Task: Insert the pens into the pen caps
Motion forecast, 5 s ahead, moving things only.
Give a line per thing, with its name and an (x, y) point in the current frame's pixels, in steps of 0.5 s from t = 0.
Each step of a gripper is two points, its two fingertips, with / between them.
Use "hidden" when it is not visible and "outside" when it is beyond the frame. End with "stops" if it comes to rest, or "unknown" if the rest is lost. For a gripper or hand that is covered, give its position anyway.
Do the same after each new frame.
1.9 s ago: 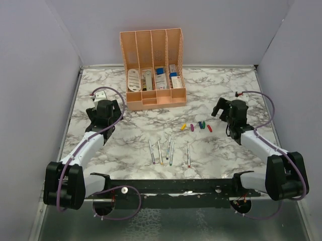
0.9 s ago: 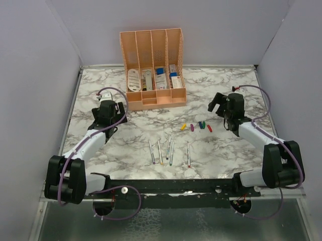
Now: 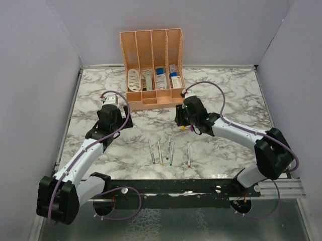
white pen with purple end: (152, 152) (152, 152) (152, 152) (152, 152) (152, 151) (155, 144) (164, 127) (171, 113) (166, 111) (162, 109) (160, 108)
white pen with blue end: (169, 148) (169, 148) (169, 148) (170, 147) (172, 146) (173, 145) stops
white pen with green end: (172, 154) (172, 154) (172, 154) (176, 153) (180, 152) (184, 152) stops
robot's left gripper: (113, 121)/(130, 119) (109, 126)/(126, 121) (107, 128)/(124, 124) (106, 129)/(123, 124) (106, 129)/(123, 124) (106, 129)/(123, 124) (119, 117)/(134, 116) (150, 111)/(160, 117) (159, 110)/(166, 118) (160, 112)/(165, 117) (163, 114)/(163, 115)
robot's right gripper: (175, 120)/(181, 118) (155, 135)/(160, 132) (148, 148)/(152, 145) (149, 149)/(153, 146) (149, 148)/(149, 148) (148, 146)/(149, 146) (166, 112)/(167, 112) (171, 107)/(172, 107) (166, 103)/(166, 103) (160, 106)/(161, 106) (159, 105)/(160, 105)

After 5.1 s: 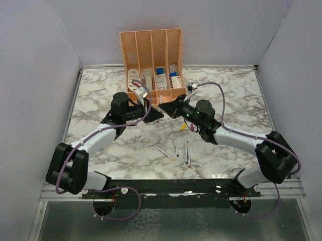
white pen with purple end: (159, 108) (157, 105) (152, 108) (153, 110) (153, 111) (154, 111) (155, 112) (155, 111) (154, 111) (155, 110) (158, 108)
purple pen cap: (192, 128) (192, 128) (192, 128) (192, 128) (192, 128) (192, 128) (192, 128) (192, 128) (191, 128) (188, 118) (177, 92)
robot's left gripper: (163, 114)/(163, 114) (161, 110)/(162, 111) (155, 113)/(156, 114) (156, 116)/(156, 116) (157, 117)/(157, 117) (157, 117)/(157, 118) (158, 118)/(158, 118) (158, 117)/(158, 117) (157, 117)/(158, 117) (157, 116)/(158, 116) (162, 114)/(163, 114)
robot's right gripper: (159, 105)/(160, 105) (160, 104)/(163, 103) (184, 101)/(187, 101) (189, 122)/(191, 122) (187, 125)/(193, 125) (189, 126)/(195, 126) (191, 126)/(196, 126) (189, 126)/(192, 126) (190, 127)/(192, 127) (187, 116)/(188, 116) (174, 86)/(176, 85)

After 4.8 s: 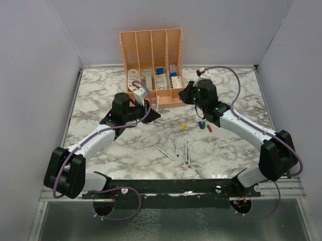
purple pen cap: (180, 96) (172, 85) (166, 86) (164, 87) (163, 89) (161, 90) (160, 89) (160, 88) (160, 89) (158, 92) (157, 93)
robot's right gripper: (180, 93)/(181, 93) (171, 82)/(172, 82) (165, 83)/(166, 83) (165, 84)/(166, 83) (163, 85)/(164, 84) (160, 87)/(161, 86) (160, 85)/(161, 84) (161, 85)/(161, 84) (160, 86)/(161, 85) (159, 88)/(160, 87) (158, 90)/(158, 89)

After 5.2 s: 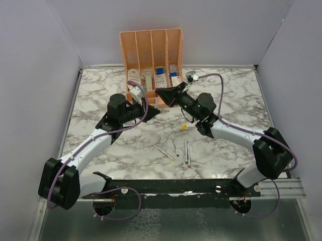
white pen with purple end: (155, 104) (153, 103) (150, 107) (147, 112) (144, 116) (142, 118) (141, 120) stops
purple pen cap: (156, 93) (153, 92) (150, 96) (148, 101) (145, 105) hidden hidden hidden (141, 113) stops
robot's left gripper: (159, 110)/(159, 110) (157, 107)/(157, 108) (154, 108)/(155, 108) (152, 111)/(152, 111) (145, 122)/(146, 122) (140, 127)/(141, 127) (140, 128)/(141, 128) (139, 127)/(142, 126) (137, 127)/(142, 126) (135, 120)/(141, 119) (126, 120)/(132, 119)
robot's right gripper: (156, 91)/(157, 90) (152, 90)/(152, 90) (150, 92)/(151, 91) (145, 99)/(151, 96) (159, 81)/(172, 79) (170, 89)/(184, 89) (171, 92)/(185, 91) (169, 98)/(185, 96) (169, 109)/(184, 107) (171, 132)/(181, 127) (162, 141)/(169, 135)

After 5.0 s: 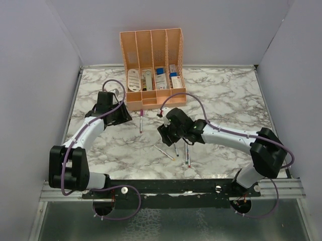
white pen with yellow end: (164, 154) (164, 154) (164, 154) (164, 154) (165, 140) (166, 127) (172, 107) (173, 103) (174, 99) stops
robot's left gripper: (126, 120)/(132, 119) (124, 121)/(129, 119) (124, 122)/(129, 120) (123, 122)/(129, 120) (123, 121)/(128, 119) (123, 120)/(128, 119) (137, 109)/(141, 109) (166, 102)/(169, 106) (172, 103)/(175, 108) (177, 106)/(180, 111) (179, 107)/(179, 108)
robot's right gripper: (163, 141)/(170, 135) (161, 150)/(166, 144) (161, 154)/(164, 150) (161, 156)/(163, 153) (160, 156)/(161, 155) (158, 144)/(159, 144) (180, 95)/(180, 95) (182, 90)/(182, 90) (175, 97)/(176, 97) (174, 100)/(174, 100) (175, 100)/(175, 100)

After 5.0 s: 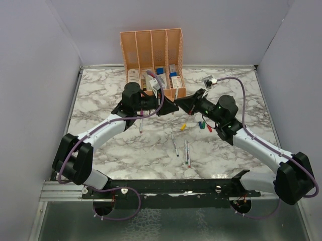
white pen with yellow end: (175, 101) (172, 106) (166, 109) (160, 111) (157, 114) (157, 115) (155, 114) (154, 113) (153, 112) (155, 113) (158, 111)
robot's left gripper: (179, 107)/(179, 108) (175, 112)/(176, 113) (170, 114)/(171, 115) (161, 118)/(162, 118) (159, 119)/(160, 120) (158, 120)/(159, 121) (157, 120)/(158, 120) (157, 119)/(157, 120) (156, 118)/(157, 119) (157, 119)/(158, 119) (161, 117)/(161, 118)
robot's right gripper: (175, 100)/(175, 100) (176, 101)/(180, 99) (183, 93)/(194, 95) (184, 116)/(191, 118) (179, 123)/(187, 125) (179, 125)/(187, 127) (180, 127)/(187, 129) (180, 126)/(185, 127) (182, 127)/(184, 128) (182, 126)/(184, 126) (184, 96)/(186, 96)

